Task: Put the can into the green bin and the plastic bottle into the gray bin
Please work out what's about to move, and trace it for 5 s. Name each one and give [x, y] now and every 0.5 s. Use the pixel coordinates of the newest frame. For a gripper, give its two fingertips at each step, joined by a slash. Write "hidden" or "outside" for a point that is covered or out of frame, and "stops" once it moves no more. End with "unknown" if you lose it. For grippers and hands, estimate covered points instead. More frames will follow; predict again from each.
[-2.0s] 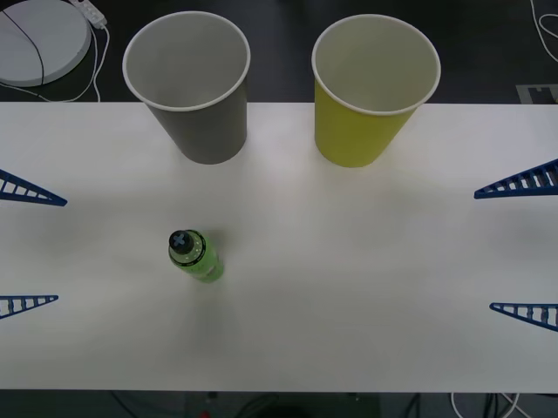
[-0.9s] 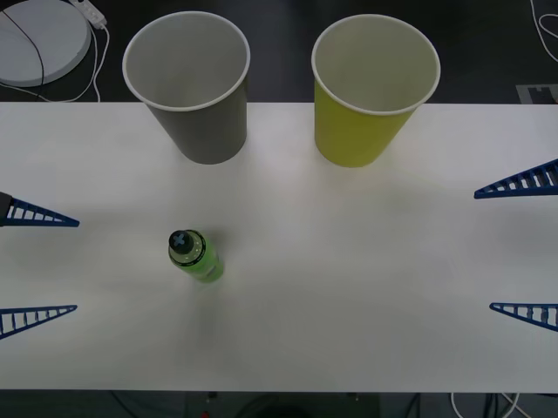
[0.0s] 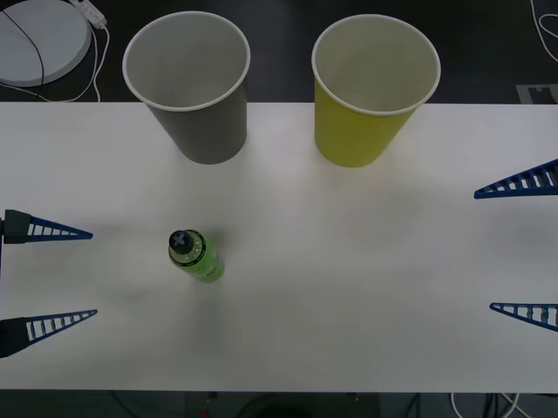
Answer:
robot's left gripper: [93, 310]/[91, 240] [121, 306]/[110, 240] [138, 306]/[122, 246] [154, 304]/[136, 246] [179, 294]/[157, 238] [198, 283]/[173, 229] [213, 276]/[186, 224] [222, 272]/[195, 220] [218, 260]/[202, 231] [217, 250]/[210, 238] [217, 245]/[210, 232]

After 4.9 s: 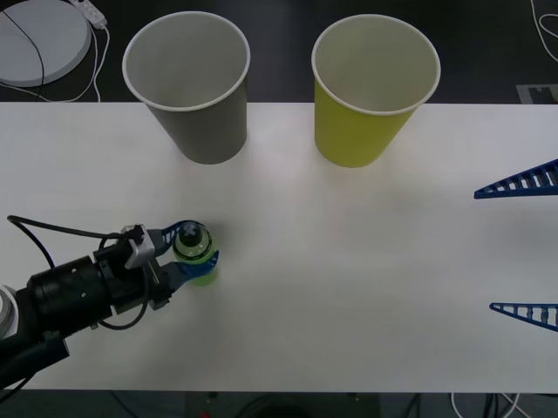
green plastic bottle with black cap: [195, 253] [185, 244] [167, 232] [150, 219] [136, 207] [121, 197] [91, 190] [68, 176] [47, 155] [30, 133] [25, 110]
robot's left gripper: [218, 247]/[211, 234] [210, 239]/[203, 226] [194, 225]/[186, 212] [174, 202]/[164, 191] [160, 188]/[148, 178] [145, 176]/[131, 167] [115, 170]/[101, 160] [96, 153]/[81, 144] [78, 135]/[63, 125] [64, 115]/[50, 105] [56, 92]/[43, 80]

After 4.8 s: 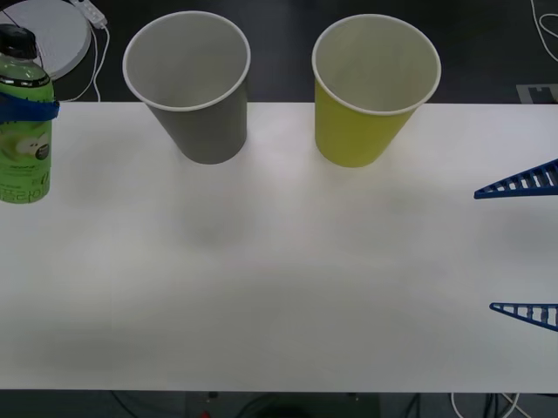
green plastic bottle with black cap: [21, 120] [32, 95] [51, 70] [77, 47] [96, 28] [118, 19] [138, 12] [155, 10] [163, 10] [171, 26] [185, 60]
robot's left gripper: [56, 102]/[43, 91] [65, 75]/[53, 62] [89, 51]/[77, 38] [117, 29]/[107, 17] [139, 7]/outside outside outside outside outside outside [221, 8]/outside

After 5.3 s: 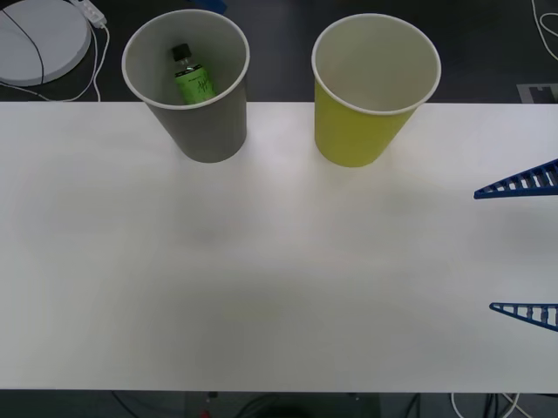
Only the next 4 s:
robot's left gripper: [221, 8]/outside [219, 17]/outside [208, 35]/outside [196, 56]/[160, 3] [188, 94]/[156, 39] [172, 137]/[145, 75] [153, 177]/[136, 109] [130, 221]/[121, 147] [127, 246]/[123, 170]

